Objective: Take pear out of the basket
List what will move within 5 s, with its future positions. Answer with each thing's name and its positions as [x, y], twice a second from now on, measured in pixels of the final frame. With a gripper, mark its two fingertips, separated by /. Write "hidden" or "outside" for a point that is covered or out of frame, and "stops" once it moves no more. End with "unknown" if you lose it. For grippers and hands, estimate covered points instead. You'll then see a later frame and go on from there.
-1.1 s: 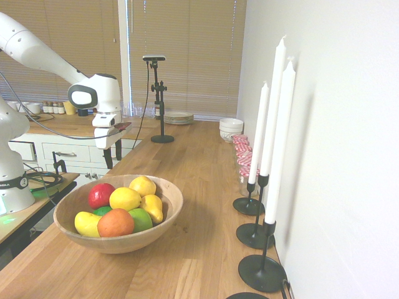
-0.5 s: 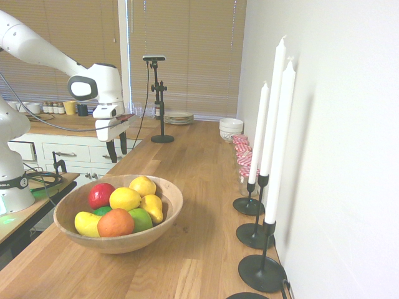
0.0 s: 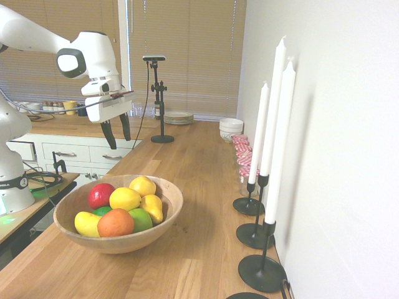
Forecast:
yellow pear: [142, 188] [142, 188] [142, 188] [142, 188] [142, 189] [144, 180] [151, 144] [164, 130] [170, 149] [172, 161] [172, 164]
robot gripper: [114, 149]/[128, 140] [120, 162]/[136, 151] [128, 178]/[144, 165] [134, 193]/[151, 178] [134, 202]/[151, 187] [136, 192]/[152, 178] [148, 153]/[159, 139] [162, 137]/[168, 127] [168, 154]/[173, 144] [170, 168]/[175, 156] [170, 171]/[176, 158]

